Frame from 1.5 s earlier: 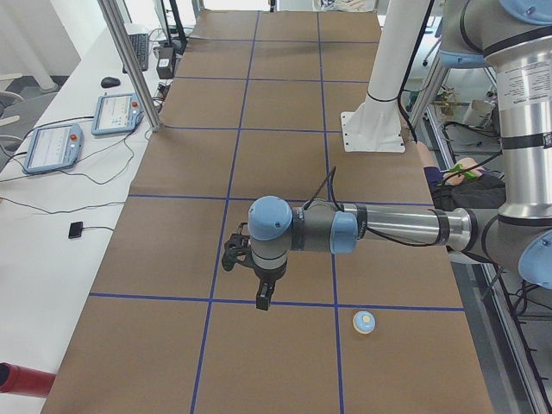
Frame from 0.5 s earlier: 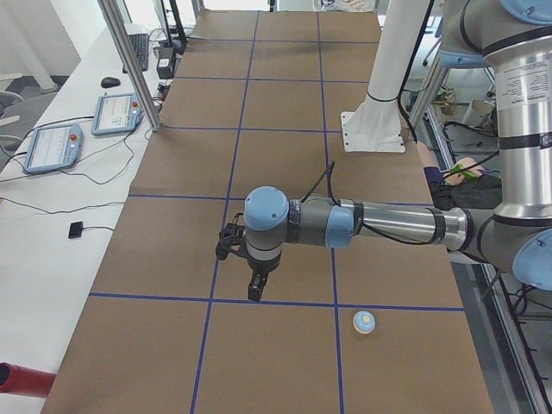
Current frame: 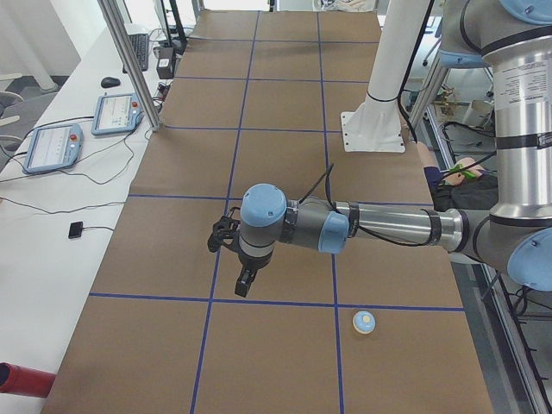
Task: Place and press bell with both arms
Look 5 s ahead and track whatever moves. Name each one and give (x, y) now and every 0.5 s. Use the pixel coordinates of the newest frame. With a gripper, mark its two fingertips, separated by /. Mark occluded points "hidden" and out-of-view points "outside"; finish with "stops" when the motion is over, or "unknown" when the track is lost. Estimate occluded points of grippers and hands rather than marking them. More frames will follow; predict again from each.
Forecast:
robot's left gripper: (244, 292)/(257, 263) (245, 292)/(260, 266) (264, 299)/(277, 273) (314, 313)/(322, 287) (350, 321)/(355, 295) (362, 332)/(366, 305) (359, 334)/(364, 308) (361, 334)/(366, 308) (364, 336)/(370, 310) (365, 336)/(371, 312) (369, 331)/(373, 312)

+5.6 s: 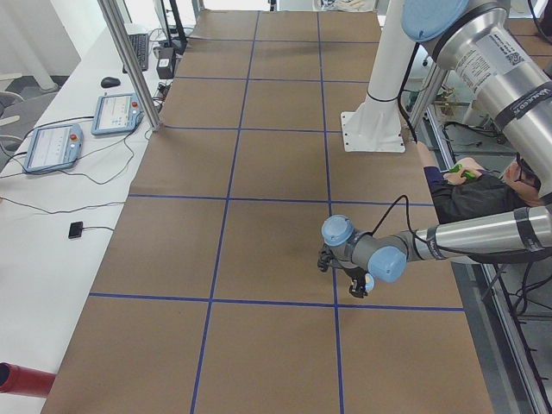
small blue bell: (363, 282) (329, 240) (293, 192) (266, 152) (256, 132) (250, 122) (249, 124) (249, 127) hidden hidden hidden
robot's left gripper: (361, 289)/(365, 271) (325, 248)/(329, 232) (290, 200)/(294, 186) (264, 159)/(267, 148) (255, 133)/(257, 123) (253, 131)/(253, 122) (254, 133)/(255, 124) (252, 132)/(253, 120) (245, 127)/(247, 114) (231, 132)/(235, 118) (224, 172)/(233, 155)
robot's right gripper: (274, 19)/(272, 12) (274, 19)/(272, 12) (274, 19)/(272, 12) (274, 19)/(272, 12) (273, 18)/(271, 12) (273, 19)/(271, 12) (273, 19)/(271, 12) (273, 19)/(271, 12) (271, 18)/(268, 12) (261, 21)/(257, 16) (254, 41)/(251, 35)

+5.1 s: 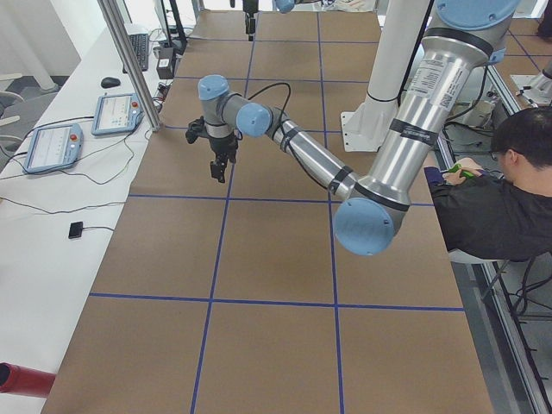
robot's left gripper: (223, 181)/(233, 163) (224, 241)/(237, 218) (252, 290)/(260, 260) (261, 299)/(267, 268) (267, 303)/(272, 272) stops
robot's right gripper: (253, 45)/(251, 39) (256, 75)/(254, 67) (258, 102)/(256, 92) (253, 124)/(252, 114) (248, 123)/(248, 122) (246, 123)/(246, 123) (247, 124)/(247, 124) (248, 126)/(248, 126) (249, 127)/(249, 127) (248, 126)/(248, 126) (242, 119)/(242, 118)

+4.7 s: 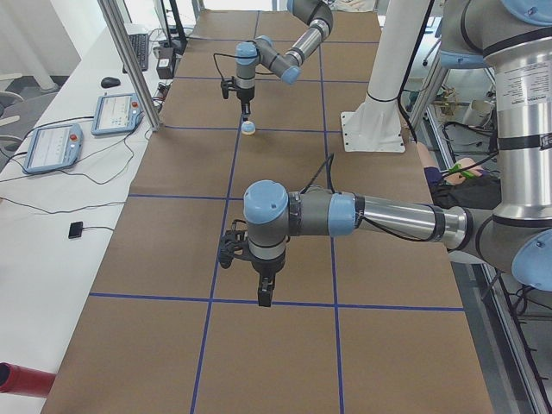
robot's left gripper: (267, 303)/(272, 272) (268, 300)/(272, 269) (268, 293)/(271, 261) (265, 290)/(270, 259) (265, 288)/(270, 257) (266, 290)/(271, 258) stops
robot's right gripper: (247, 125)/(247, 125) (238, 114)/(237, 111) (230, 85)/(228, 76) (231, 47)/(230, 41) (250, 24)/(247, 17) (271, 13)/(269, 7) (274, 10)/(273, 4) stops

